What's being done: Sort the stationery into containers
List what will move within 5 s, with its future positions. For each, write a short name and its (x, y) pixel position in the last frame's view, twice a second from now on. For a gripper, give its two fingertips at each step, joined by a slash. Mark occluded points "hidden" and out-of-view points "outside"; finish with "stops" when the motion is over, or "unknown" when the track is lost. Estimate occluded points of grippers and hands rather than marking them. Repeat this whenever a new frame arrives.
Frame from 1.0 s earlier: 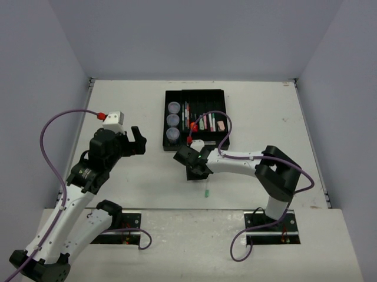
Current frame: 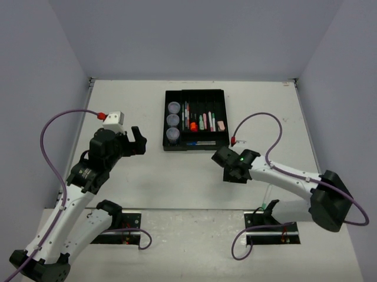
robot's left gripper: (124, 139)/(146, 139) (139, 143)/(159, 143) (217, 163)/(237, 170) (270, 180)/(285, 195) (260, 185)/(272, 202) (256, 186)/(266, 199) (250, 189)/(251, 190) (223, 172)/(224, 173) (224, 151)/(226, 152) (218, 118)/(220, 119) (218, 114)/(219, 114)
robot's right gripper: (230, 178)/(239, 179) (247, 159)/(261, 162) (260, 149)/(283, 157) (269, 152)/(291, 161) (266, 154)/(290, 162) (265, 155)/(289, 161) (264, 155)/(289, 160) (264, 153)/(288, 158) (265, 151)/(290, 156) (258, 151)/(283, 155) (259, 154)/(283, 157)

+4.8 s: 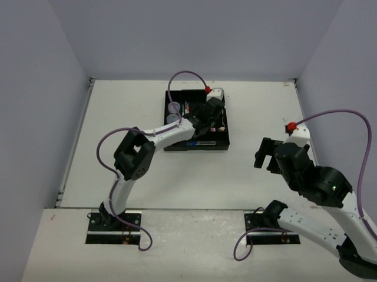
robot's left gripper: (220, 120)/(222, 120) (212, 112)/(213, 112) (211, 116)/(212, 116) (208, 119)/(213, 118) (198, 112)/(216, 109) (141, 119)/(163, 114) (117, 133)/(141, 130) (106, 142)/(130, 138) (99, 144)/(123, 137) stops
robot's right gripper: (257, 153)/(281, 157) (259, 154)/(283, 157) (258, 154)/(283, 157) (258, 153)/(282, 156) (253, 152)/(278, 155) (252, 144)/(276, 148) (252, 145)/(276, 148) (255, 146)/(279, 150) stops

